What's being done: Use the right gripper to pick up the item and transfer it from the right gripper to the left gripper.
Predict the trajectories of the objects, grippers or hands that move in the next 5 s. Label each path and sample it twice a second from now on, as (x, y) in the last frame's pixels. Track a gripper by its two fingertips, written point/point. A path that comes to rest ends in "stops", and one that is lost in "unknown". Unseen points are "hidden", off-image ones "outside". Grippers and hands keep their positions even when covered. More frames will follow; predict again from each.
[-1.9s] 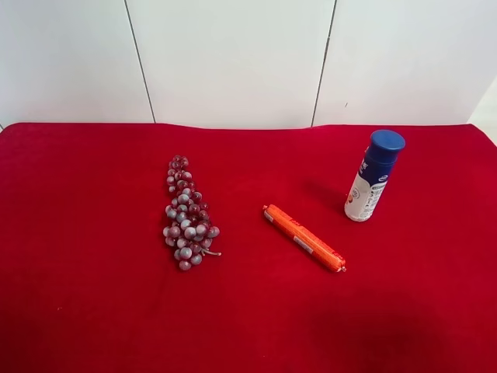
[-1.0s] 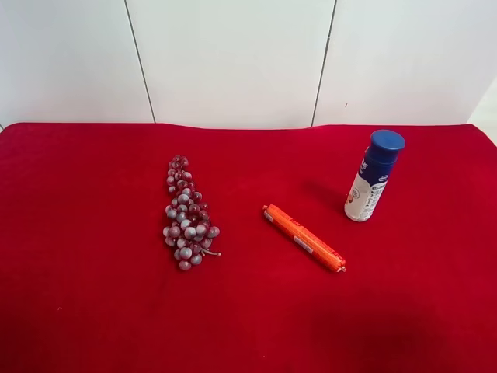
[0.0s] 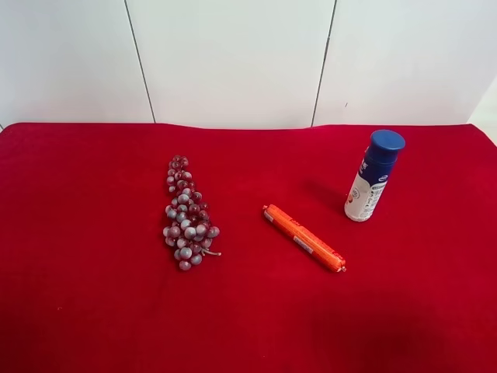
blue and white drink bottle: (374, 176) (374, 176) (374, 176) (374, 176) (374, 176) (374, 176) (375, 169) (378, 150) (376, 125) (346, 117) (287, 125)
right gripper: outside outside outside (367, 135)/(439, 129) (357, 155)/(423, 147) (355, 169)/(408, 160) (364, 161)/(401, 154) (369, 142)/(403, 138) (370, 114)/(405, 114) (340, 101)/(377, 104) (281, 103)/(321, 110)

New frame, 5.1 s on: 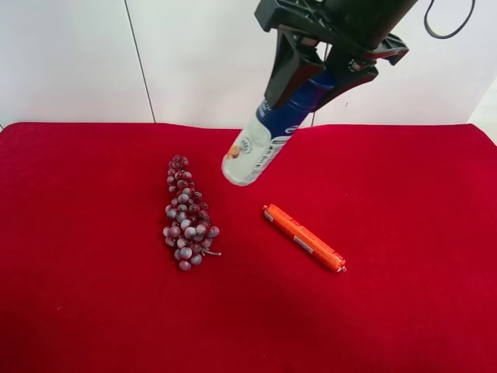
blue and white drink bottle: (277, 127) (242, 127) (222, 130) (194, 125) (179, 119) stops
left gripper: outside outside (122, 217)/(85, 132) (158, 209)/(124, 127) (178, 204)/(143, 123) (173, 193)/(146, 129) (169, 182)/(150, 135) stops
right gripper: (271, 104)/(311, 111) (238, 100)/(281, 113) (219, 95)/(264, 115) (196, 83)/(244, 110) (182, 73)/(231, 104) (172, 66)/(240, 105) (163, 59)/(249, 106) (165, 64)/(255, 109) (216, 22)/(301, 68) (384, 101)/(427, 150) outside

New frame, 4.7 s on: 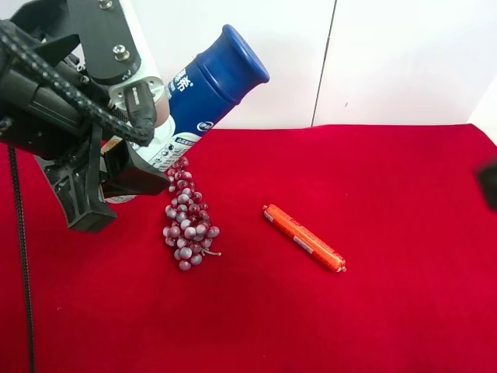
blue and white drink bottle: (178, 118) (177, 119) (177, 120) (177, 120) (178, 119) (121, 95) (49, 145) (57, 184) (75, 212) (82, 225) (85, 231)
left gripper: (169, 183)/(150, 136) (168, 183)/(149, 136) (168, 183)/(149, 137) (168, 183)/(149, 137) (168, 183)/(150, 137) (129, 154)/(102, 117) (62, 187)/(29, 163) (72, 214)/(36, 202) (89, 238)/(54, 229) (102, 245)/(53, 235) (108, 248)/(51, 238)

